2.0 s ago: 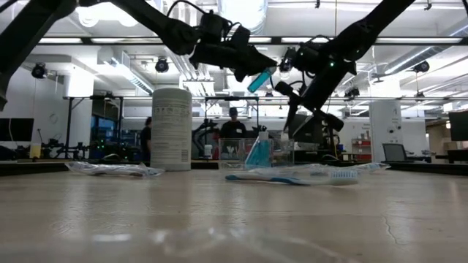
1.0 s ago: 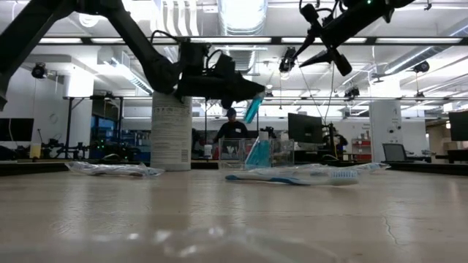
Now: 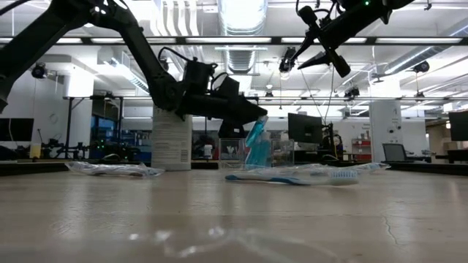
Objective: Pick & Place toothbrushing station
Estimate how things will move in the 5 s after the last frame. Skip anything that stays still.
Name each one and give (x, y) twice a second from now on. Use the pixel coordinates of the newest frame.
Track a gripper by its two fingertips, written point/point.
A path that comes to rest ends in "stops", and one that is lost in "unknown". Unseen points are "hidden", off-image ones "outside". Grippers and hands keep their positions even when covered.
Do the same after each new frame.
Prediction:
small blue mouthwash bottle: (257, 131) (257, 144) (254, 149) stops
robot's left gripper: (265, 116)/(267, 113) (263, 124)/(265, 120) (257, 134)/(259, 131) (266, 102)/(268, 98) (254, 55)/(254, 51) (214, 57)/(215, 51) (214, 55)/(217, 45) (182, 59)/(185, 42) (177, 33)/(172, 21) outside outside

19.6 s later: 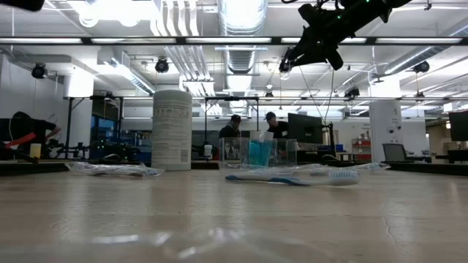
small blue mouthwash bottle: hidden hidden hidden (229, 34) (245, 66) (251, 86) (257, 105) (253, 119) (252, 127) (250, 136) (249, 149)
robot's left gripper: outside outside outside (252, 16)/(251, 6) (254, 50)/(254, 44) (262, 67)/(263, 62) (264, 93)/(266, 89) (259, 104)/(263, 102) (258, 113)/(262, 110) (258, 119)/(262, 116) (258, 120)/(264, 114)

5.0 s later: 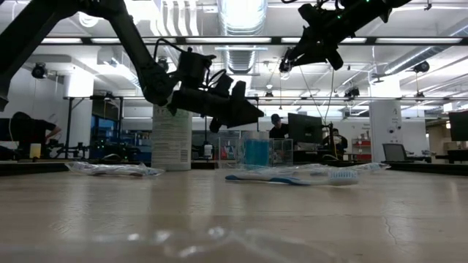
robot's left gripper: (258, 120)/(264, 114) (261, 102)/(265, 96) (252, 90)/(254, 83) (241, 100)/(243, 91) (239, 91)/(240, 84) (238, 87)/(242, 81) (230, 115)/(231, 115) (220, 128)/(222, 128) (229, 138)/(231, 138) (230, 144)/(231, 144) (229, 144)/(230, 144)

